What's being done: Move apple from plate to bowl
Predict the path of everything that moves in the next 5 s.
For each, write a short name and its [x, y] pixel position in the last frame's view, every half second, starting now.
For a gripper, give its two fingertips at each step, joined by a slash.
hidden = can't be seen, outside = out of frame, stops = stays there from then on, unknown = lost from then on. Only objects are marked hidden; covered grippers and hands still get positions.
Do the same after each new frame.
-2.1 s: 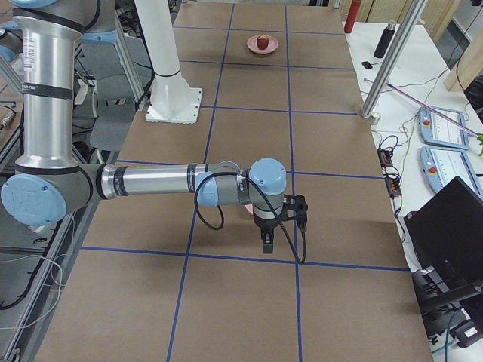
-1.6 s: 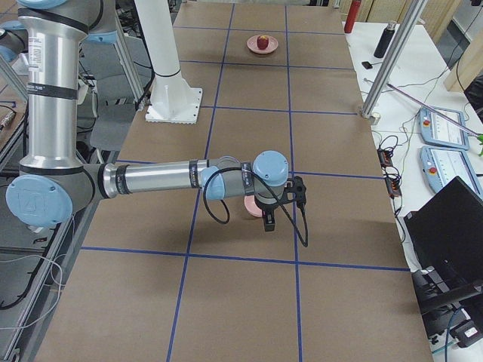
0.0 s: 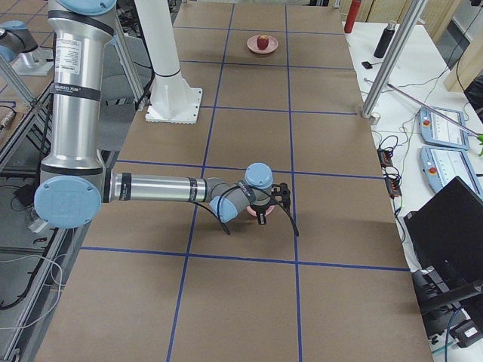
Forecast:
pink bowl: [260, 206] [265, 183] [274, 141] [274, 114] [266, 107] [261, 103] stops
robot's left gripper: outside outside outside outside outside outside outside outside outside/[270, 2] [272, 13]/[269, 19] [268, 28]/[264, 33]
robot's right gripper: [260, 215]/[260, 218] [263, 198]/[263, 199] [276, 152]/[276, 152] [269, 118]/[269, 119] [260, 111]/[260, 112] [258, 111]/[257, 111] [264, 103]/[262, 111] [283, 101]/[281, 117] [293, 140]/[295, 158] [273, 200]/[279, 222] [246, 240]/[248, 267]

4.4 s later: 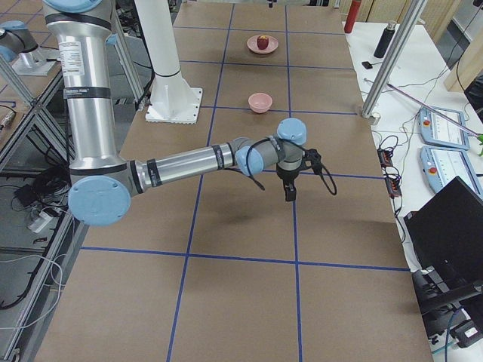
red apple: [263, 42] [263, 42] [263, 42] [263, 42] [263, 42] [263, 42] [265, 42] [264, 51] [261, 69] [261, 85] [261, 94]
robot's left gripper: [273, 10]/[269, 15] [269, 25]/[265, 31] [266, 33]/[261, 39] [265, 37]/[260, 43] [265, 42]/[260, 48] [264, 45]/[260, 51] [265, 45]/[260, 49] [266, 51]/[263, 56] [260, 68]/[258, 75] [260, 83]/[260, 91] [260, 97]/[260, 106]
robot's right gripper: [279, 187]/[285, 208] [250, 236]/[253, 262] [241, 246]/[242, 273] stops

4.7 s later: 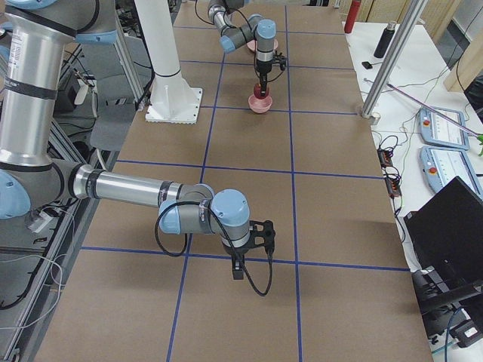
red apple: [261, 91] [260, 96] [260, 100] stops
robot's left gripper: [260, 89]/[260, 97] [259, 99]/[260, 107] [259, 99]/[259, 108] [259, 99]/[259, 108] [259, 98]/[259, 108] [260, 91]/[259, 100] [262, 70]/[260, 78] [270, 41]/[266, 48] [273, 13]/[269, 21] [264, 1]/[262, 8] [267, 1]/[264, 7]

